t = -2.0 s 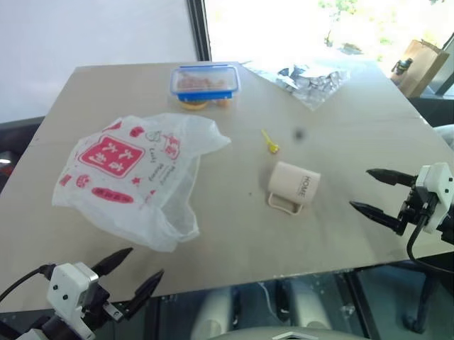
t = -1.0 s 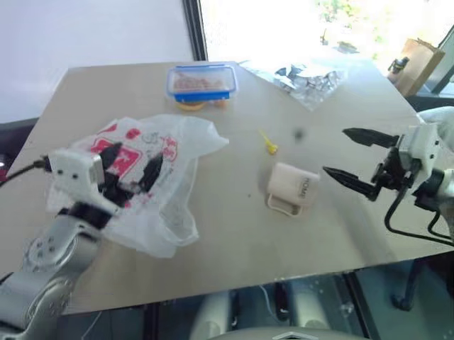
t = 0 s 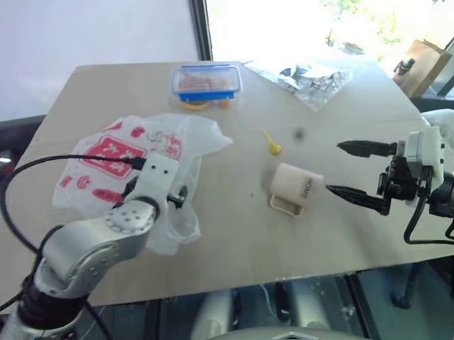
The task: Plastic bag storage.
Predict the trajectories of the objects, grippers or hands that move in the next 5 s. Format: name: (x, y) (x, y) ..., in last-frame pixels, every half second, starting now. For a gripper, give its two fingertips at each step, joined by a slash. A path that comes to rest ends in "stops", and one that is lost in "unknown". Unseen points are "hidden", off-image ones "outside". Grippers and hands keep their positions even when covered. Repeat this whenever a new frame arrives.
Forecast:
white plastic bag with red print: (138, 179) (138, 169) (162, 143) (197, 145) (212, 153) (218, 156) (215, 145) (212, 129) (189, 92) (216, 130) (214, 118)
pale pink HOME mug: (294, 186) (295, 187) (299, 188) (292, 181) (264, 157) (206, 139) (201, 142) (198, 136) (177, 110) (197, 132) (196, 124)
left gripper: (140, 177)/(185, 187) (153, 165)/(163, 167) (172, 113)/(178, 115) (199, 111)/(203, 113) (206, 122)/(210, 124) (214, 116)/(217, 118) (187, 107)/(191, 109) (165, 89)/(169, 91) (123, 32)/(128, 35) (185, 95)/(189, 98) (162, 72)/(167, 76)
right gripper: (325, 186)/(336, 144) (320, 193)/(331, 153) (313, 193)/(331, 166) (295, 182)/(311, 175) (265, 158)/(271, 156) (210, 138)/(217, 132) (220, 128)/(236, 109) (227, 112)/(253, 92) (198, 73)/(223, 47) (211, 159)/(218, 128) (271, 157)/(292, 137)

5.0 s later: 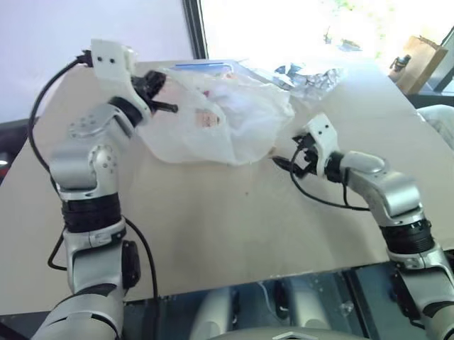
white plastic bag with red print: (214, 118) (204, 113) (209, 117) (213, 122) (214, 126) (219, 129) (221, 129) (217, 128) (217, 126) (216, 126) (213, 127)
pale pink HOME mug: (196, 124) (186, 118) (191, 124) (197, 129) stops
small yellow spoon: (269, 145) (269, 145) (253, 138) (236, 132) (220, 127) (239, 146) (244, 152) (224, 155) (217, 154) (219, 154) hidden
left gripper: (162, 72)/(167, 76) (145, 65)/(150, 68) (154, 72)/(159, 75) (164, 79)/(169, 82) (171, 90)/(175, 94) (181, 98)/(185, 101) (184, 94)/(188, 98) (195, 164)/(205, 176) (206, 186)/(223, 201) (217, 167)/(238, 183) (243, 164)/(250, 166)
right gripper: (271, 157)/(292, 137) (261, 154)/(275, 142) (250, 147)/(260, 138) (238, 140)/(245, 134) (230, 126)/(242, 114) (266, 128)/(288, 105) (288, 115)/(294, 112) (283, 110)/(289, 108) (279, 108)/(285, 107) (277, 110)/(282, 109) (277, 111)/(282, 110)

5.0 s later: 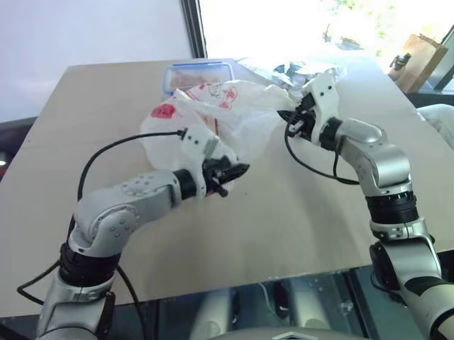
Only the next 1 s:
white plastic bag with red print: (213, 127) (224, 81) (268, 93)
pale pink HOME mug: (198, 127) (238, 93) (268, 101)
left gripper: (243, 164)/(250, 166) (128, 0)/(133, 1) (194, 38)/(199, 43)
right gripper: (277, 111)/(282, 110) (331, 0)/(337, 0) (379, 8)/(384, 4)

